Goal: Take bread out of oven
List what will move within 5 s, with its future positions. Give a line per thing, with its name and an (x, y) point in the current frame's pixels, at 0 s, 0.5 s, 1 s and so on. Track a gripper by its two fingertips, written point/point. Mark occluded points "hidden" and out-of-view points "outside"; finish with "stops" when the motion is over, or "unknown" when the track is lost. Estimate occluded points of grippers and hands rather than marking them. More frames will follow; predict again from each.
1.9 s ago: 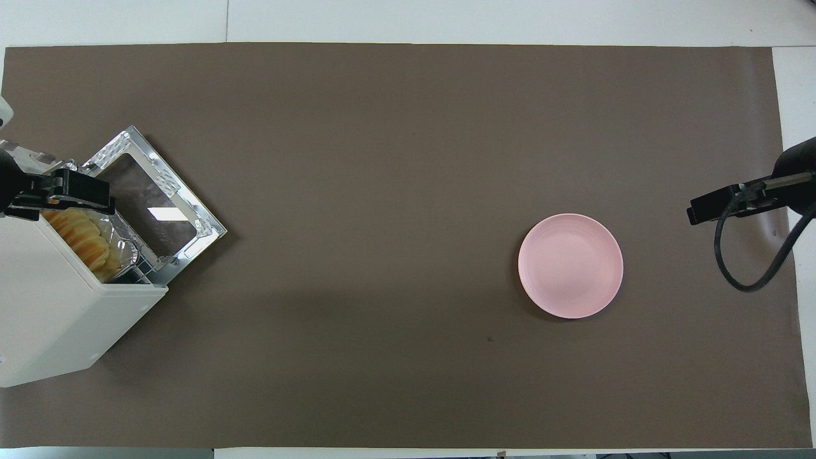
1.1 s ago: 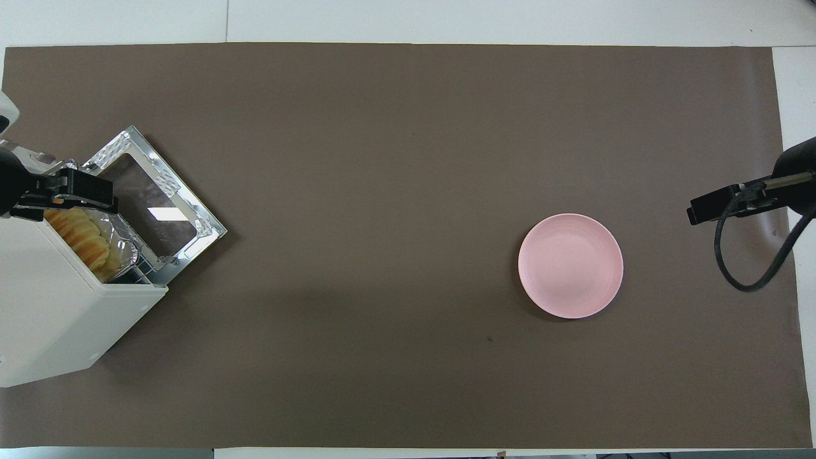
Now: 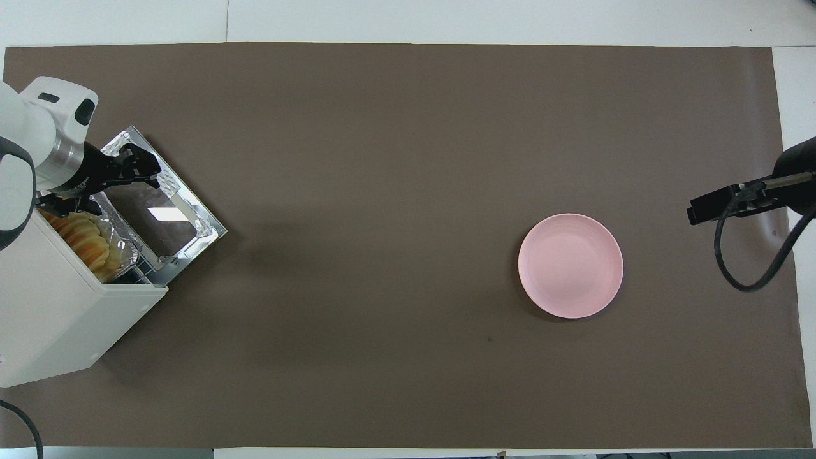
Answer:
foil tray: (80, 226) (80, 226) (80, 226) (80, 226) (83, 221) (103, 214) (183, 206) (304, 179) (382, 176) (407, 180) (412, 181)
golden ridged bread: (79, 236) (79, 236) (79, 236) (79, 236) (79, 229) (98, 222) (181, 206) (300, 180) hidden hidden hidden
robot's left gripper: (151, 185)/(98, 210) (146, 195)/(93, 216) (137, 201)/(83, 222) (130, 208)/(94, 222) (117, 215)/(116, 216) (128, 201)/(127, 202) (221, 187)/(220, 187) (337, 165)/(336, 165) (417, 178)/(417, 178) (430, 184)/(429, 184) (447, 175)/(416, 178)

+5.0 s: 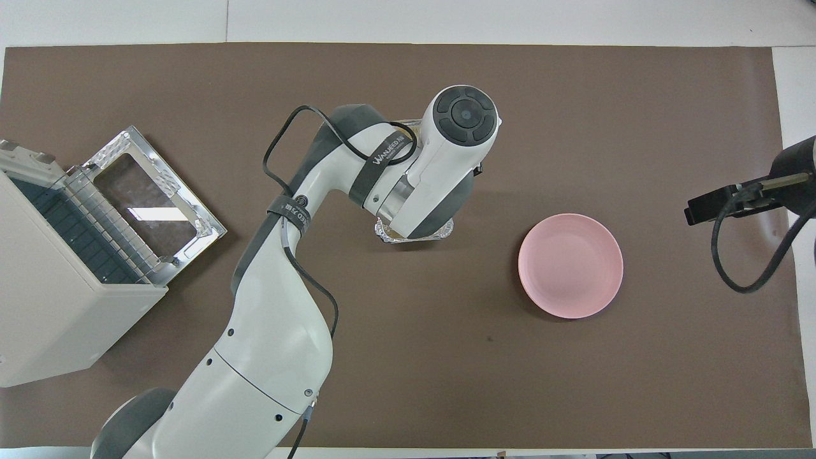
foil tray: (412, 181) (412, 181) (412, 181) (412, 181) (412, 181) (412, 181) (412, 181) (412, 181) (415, 180) (424, 174) (470, 143)
golden ridged bread: hidden (404, 181) (404, 181) (404, 181) (404, 181) (404, 181) (404, 181) (404, 181) (409, 180) (420, 174) (466, 143)
robot's left gripper: (447, 176)/(417, 178) (430, 138)/(378, 147) (248, 89)/(183, 103) (68, 174)/outside (92, 212)/(24, 222) (80, 209)/(8, 220) (91, 208)/(20, 218) stops
robot's right gripper: (759, 203)/(692, 216) (745, 200)/(679, 214) (652, 200)/(590, 212) (539, 195)/(485, 199) (481, 200)/(432, 199) (478, 180)/(432, 177) (474, 172)/(429, 174) (473, 172)/(431, 174) (454, 173)/(443, 173) (456, 169)/(455, 169) (536, 124)/(535, 124)

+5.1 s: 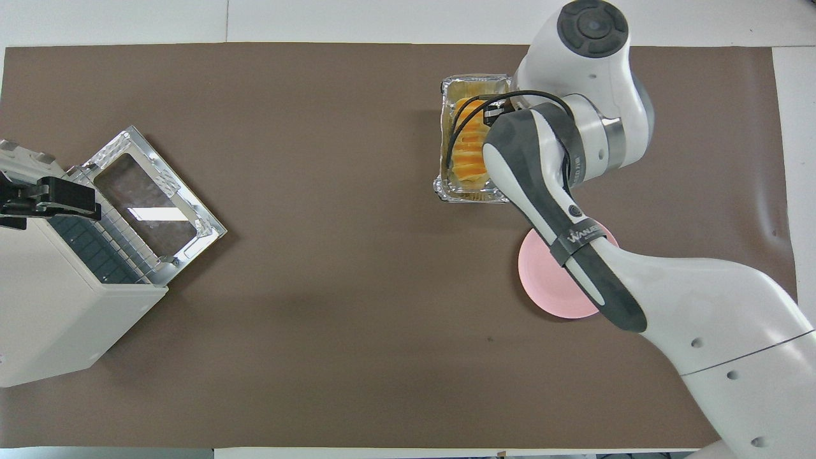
foil tray: (476, 139) (563, 132) (573, 133) stops
golden ridged bread: (472, 139) (552, 134) (560, 134) (560, 134) (560, 134) (560, 134) (560, 134) (562, 134) (578, 138) (602, 159) (599, 206)
robot's right gripper: (546, 122)/(546, 122) (595, 120)/(594, 120) (601, 116)/(589, 118) (618, 114)/(575, 122) (584, 106)/(546, 115) (580, 112)/(543, 120) (575, 116)/(539, 124) (562, 120)/(554, 121) (577, 123)/(573, 124) (601, 143)/(596, 144) (599, 207)/(593, 207)

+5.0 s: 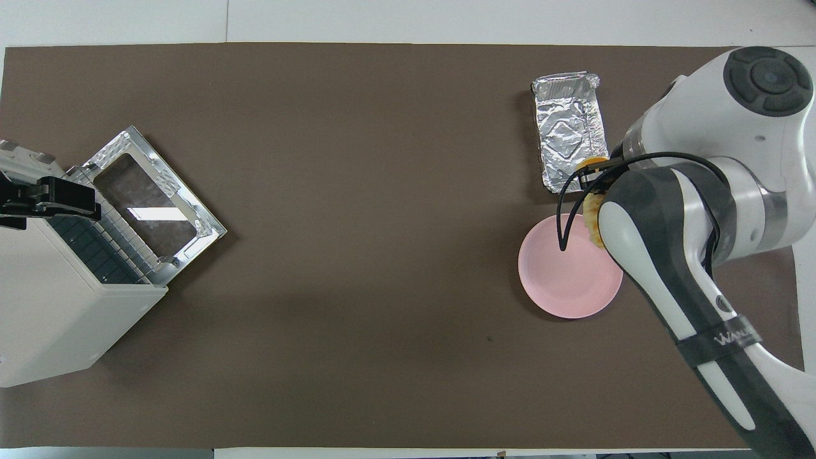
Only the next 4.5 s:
golden ridged bread: (600, 204) (567, 260) stops
robot's right gripper: (599, 205)/(594, 205) (565, 249)/(560, 249) (563, 250)/(559, 251) (586, 248)/(552, 251) (634, 220)/(584, 231) (692, 200)/(635, 215) (753, 205)/(688, 224) (761, 205)/(695, 223) (776, 208)/(709, 224) (776, 209)/(709, 225)

